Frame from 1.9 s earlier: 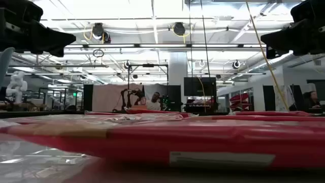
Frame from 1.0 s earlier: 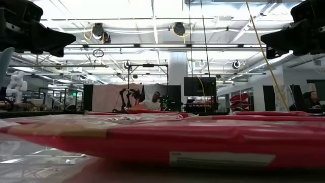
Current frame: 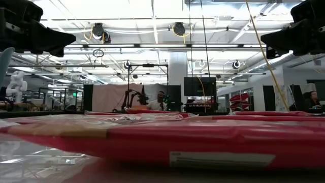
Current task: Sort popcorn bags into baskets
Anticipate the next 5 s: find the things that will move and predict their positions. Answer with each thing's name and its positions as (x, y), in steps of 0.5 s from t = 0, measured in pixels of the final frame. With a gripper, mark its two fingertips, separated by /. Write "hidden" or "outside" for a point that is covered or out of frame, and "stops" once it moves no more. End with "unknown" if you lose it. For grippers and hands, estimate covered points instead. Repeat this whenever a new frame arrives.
robot's left gripper: (75, 40)/(73, 39) (75, 40)/(73, 39) (75, 40)/(73, 39) (75, 39)/(73, 38) (75, 39)/(73, 38) (76, 24)/(76, 23) outside (104, 14)/(104, 13) (106, 60)/(104, 59) (95, 96)/(91, 100) (88, 109)/(87, 114)

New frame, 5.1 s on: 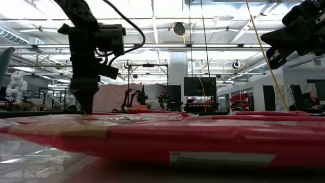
red popcorn bag: (142, 114) (142, 114) (148, 110) (141, 76) (128, 28) (126, 10) (128, 12) (134, 15) (144, 12) (151, 3) hidden
robot's left gripper: (89, 110)/(88, 116) (94, 117)/(94, 120) (101, 108)/(101, 108) (102, 66)/(102, 66) (114, 26)/(114, 26) (121, 18)/(121, 18) (124, 15)/(123, 15) (129, 7)/(128, 8) outside outside outside
robot's right gripper: (265, 45)/(265, 45) (268, 44)/(268, 44) (255, 40)/(255, 40) (209, 24)/(209, 29) (169, 2)/(172, 20) (158, 5)/(159, 27) (149, 8)/(150, 21) (150, 14)/(150, 16) (164, 8)/(164, 8) outside outside

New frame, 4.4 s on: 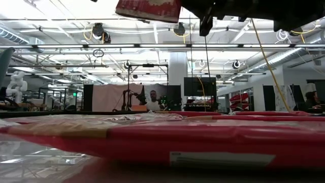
robot's left gripper: outside outside outside outside outside outside outside outside outside outside (74, 15)/(77, 10)
robot's right gripper: outside outside outside/(172, 3) (178, 20)/(180, 34) (178, 21)/(180, 33) (179, 24)/(181, 35) (179, 24)/(181, 35) (179, 23)/(181, 34) (180, 20)/(181, 34) (182, 29)/(184, 42) (186, 29)/(189, 43)

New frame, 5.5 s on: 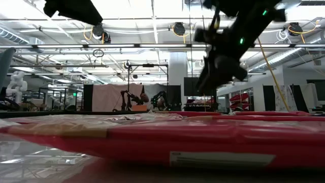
red popcorn bag: (186, 114) (179, 112) (173, 109) (162, 100) (156, 93) (155, 84) (166, 29) (182, 3) (187, 2) (183, 4) (197, 5)
robot's left gripper: (99, 26)/(103, 23) (105, 35)/(109, 33) (127, 43)/(132, 42) (148, 52)/(153, 52) (156, 79)/(157, 84) (155, 76)/(155, 77) (147, 21)/(145, 23) outside outside outside/(145, 5) outside
robot's right gripper: (199, 94)/(198, 86) (210, 115)/(208, 108) (205, 112)/(205, 111) (188, 86)/(188, 86) (185, 76)/(185, 76) (186, 59)/(186, 62) (182, 26)/(181, 54) outside/(167, 30) outside/(168, 10) outside outside

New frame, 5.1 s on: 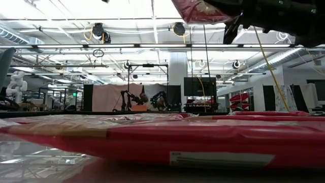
red popcorn bag: (200, 5) hidden hidden hidden hidden hidden hidden (3, 19) hidden hidden hidden
robot's right gripper: outside outside outside outside outside outside/(187, 12) (190, 6)/(188, 19) (192, 19)/(189, 31) (192, 20)/(189, 31) (191, 18)/(189, 29) (191, 13)/(188, 26)

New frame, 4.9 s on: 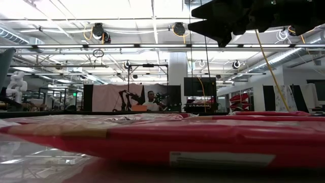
red popcorn bag: (166, 117) (166, 117) (166, 117) (166, 117) (166, 117) (167, 116) (174, 112) (181, 108) (187, 98) (187, 63) (187, 28)
robot's left gripper: outside outside outside (58, 22)/(58, 15) (99, 20)/(103, 15) (116, 39)/(121, 38) (142, 69)/(147, 70) (162, 94)/(165, 103) (171, 104)/(171, 112) (170, 77)/(169, 80) (165, 14)/(162, 19)
robot's right gripper: (191, 13)/(188, 26) (191, 13)/(188, 26) (188, 30)/(190, 41) (192, 69)/(197, 69) (186, 101)/(187, 97) (185, 119)/(186, 116) (185, 109)/(185, 109) (188, 99)/(188, 99) (184, 91)/(184, 91) (196, 54)/(196, 63) (201, 24)/(199, 51)

